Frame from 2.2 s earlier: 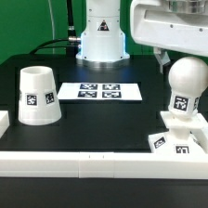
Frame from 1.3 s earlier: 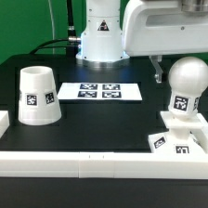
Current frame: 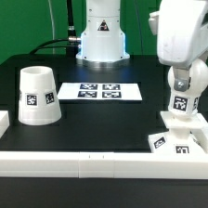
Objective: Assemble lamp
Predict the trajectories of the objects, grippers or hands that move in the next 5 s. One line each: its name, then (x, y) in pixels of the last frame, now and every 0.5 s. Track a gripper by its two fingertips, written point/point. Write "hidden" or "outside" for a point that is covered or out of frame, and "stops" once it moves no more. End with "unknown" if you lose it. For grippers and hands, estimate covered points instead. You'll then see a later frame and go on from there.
gripper: (185, 88)/(195, 75) (198, 90)/(190, 75) (200, 93)/(179, 77) (196, 91)/(178, 78) (190, 91)/(181, 78) (179, 89)/(189, 79) (177, 88)/(199, 82) (170, 86)/(205, 83) (165, 84)/(205, 86) (166, 82)/(206, 88) (169, 83)/(202, 92)

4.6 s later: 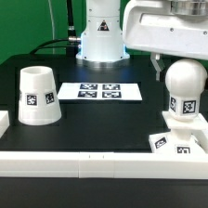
gripper: (167, 82)/(206, 89) (171, 82)/(201, 92) (177, 82)/(196, 95) (178, 81)/(201, 96) (174, 81)/outside (170, 85)/outside (165, 88)/outside (166, 91)/(203, 81) (169, 94)/(194, 81) (187, 96)/(192, 81) (196, 98)/(182, 84)

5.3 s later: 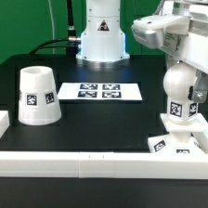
gripper: (196, 99)/(174, 84) (192, 98)/(175, 86) (183, 98)/(179, 86) (173, 96)/(190, 87) (169, 95)/(197, 88) (164, 92)/(203, 91) (164, 89)/(204, 93) (168, 87)/(203, 95) (175, 85)/(201, 97) (173, 85)/(205, 98) (167, 87)/outside

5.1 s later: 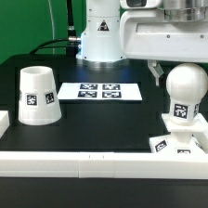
white lamp bulb: (187, 93) (187, 93) (187, 93) (187, 93) (187, 93) (187, 93) (187, 93) (187, 93) (187, 93) (187, 93) (182, 91)
white lamp base: (181, 141) (181, 141) (181, 141) (181, 141) (181, 141) (181, 141) (181, 141) (181, 141) (181, 141) (181, 141) (175, 139)
gripper: (167, 87)/outside (165, 89)/outside (168, 91)/outside (170, 94)/(200, 82) (183, 96)/(192, 81) (194, 97)/(184, 81) (193, 96)/(177, 83) (191, 96)/(178, 83) (180, 95)/(189, 83) (174, 93)/(195, 84) (170, 91)/(202, 86)

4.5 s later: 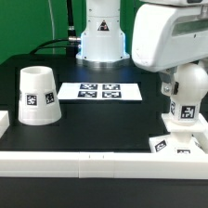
white lamp bulb: (187, 93) (182, 91) (178, 89) (174, 88) (171, 87) stops
white lamp base: (181, 141) (175, 139) (169, 138) (167, 137) (165, 136) stops
gripper: (174, 93)/(195, 84) (170, 91)/(202, 86) (158, 85)/(198, 85) (153, 85)/(202, 86) (150, 58)/(199, 57) (141, 48)/(189, 46) (98, 50)/(140, 46) (85, 52)/(126, 48) (55, 52)/(93, 47) (41, 60)/(76, 55) (39, 74)/(74, 69)

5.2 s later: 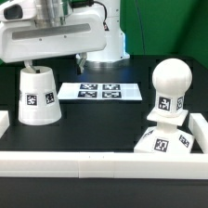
white lamp shade: (39, 96) (41, 96) (43, 95) (64, 90) (97, 63) (108, 31) (122, 23) (146, 17) (171, 29) (175, 51) (173, 72)
gripper: (39, 80)/(74, 75) (45, 80)/(68, 77) (55, 78)/(58, 78) (71, 76)/(73, 75) (117, 37)/(120, 37) (123, 11)/(126, 11) outside outside (196, 2)/(200, 2) (199, 31)/(203, 30) (194, 49)/(197, 49)

